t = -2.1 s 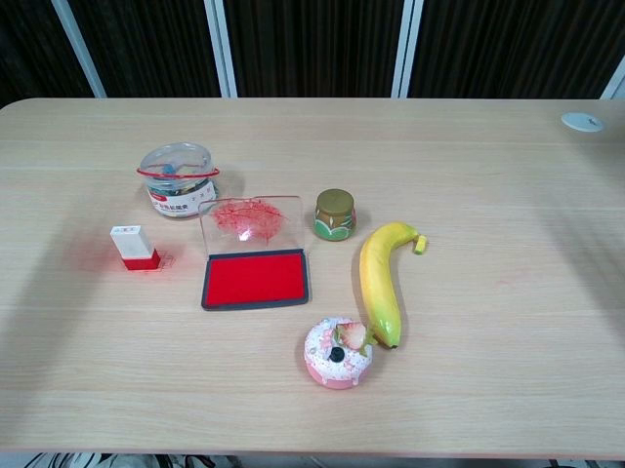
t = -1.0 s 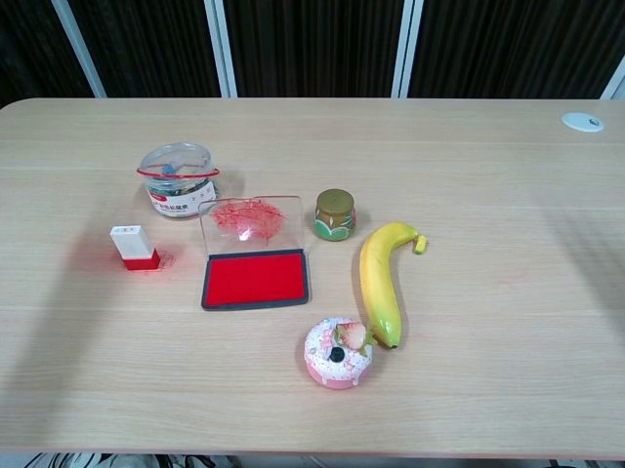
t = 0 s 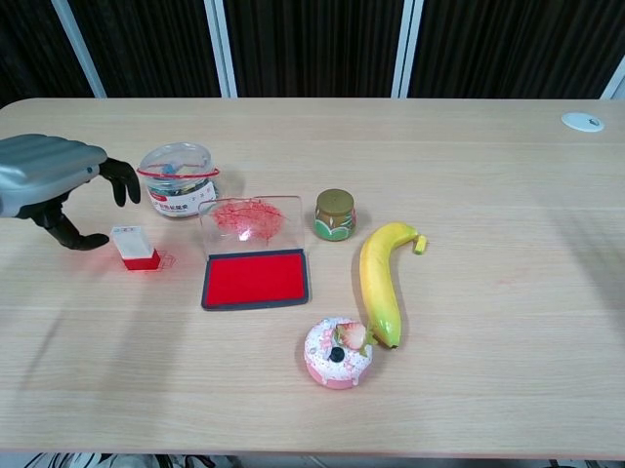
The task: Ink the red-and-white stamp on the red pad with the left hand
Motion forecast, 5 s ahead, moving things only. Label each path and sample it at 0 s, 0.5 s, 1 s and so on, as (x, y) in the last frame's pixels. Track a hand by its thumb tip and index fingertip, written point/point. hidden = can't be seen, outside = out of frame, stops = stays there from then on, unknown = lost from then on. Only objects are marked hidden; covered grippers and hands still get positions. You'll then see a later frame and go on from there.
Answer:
red-and-white stamp: (136, 248) (136, 248) (135, 248) (133, 253) (138, 241) (175, 225) (214, 242) (231, 251) (239, 259) stops
left robot hand: (106, 239)/(136, 201) (127, 258)/(152, 227) (131, 257)/(149, 239) (131, 255)/(145, 243) (138, 241)/(152, 231) (174, 227)/(189, 215) (213, 244)/(229, 233) (233, 253)/(247, 243) (241, 263)/(256, 254) (241, 268)/(255, 257) (244, 263)/(257, 253)

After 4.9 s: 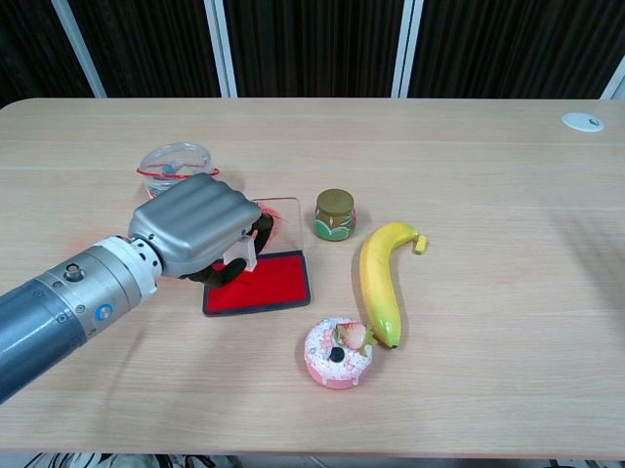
red-and-white stamp: (240, 258) (242, 262) (241, 266) (238, 268) (239, 247) (182, 235) (146, 221) (153, 234) (152, 240) (146, 241) (141, 240)
left robot hand: (243, 262)/(257, 253) (245, 266)/(259, 256) (245, 273)/(258, 261) (242, 276)/(255, 265) (244, 253)/(257, 241) (185, 240)/(197, 228) (151, 227)/(163, 215) (158, 238)/(169, 227) (156, 244)/(167, 234) (151, 247)/(161, 236) (146, 248)/(155, 237)

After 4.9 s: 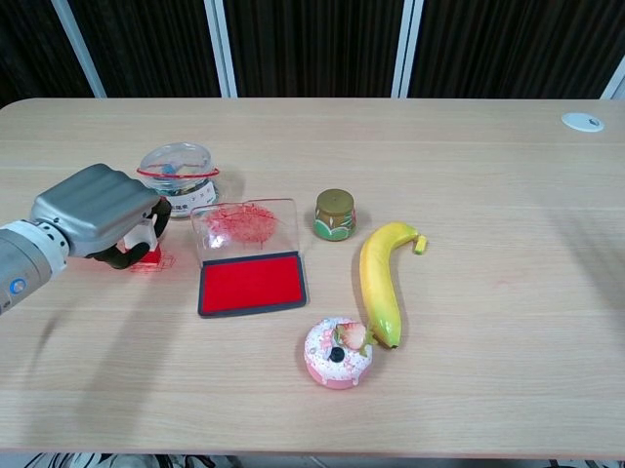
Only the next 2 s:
left robot hand: (147, 247)/(156, 236) (143, 252)/(151, 240) (135, 261)/(150, 239) (121, 263)/(161, 203) (20, 239)/(67, 118)

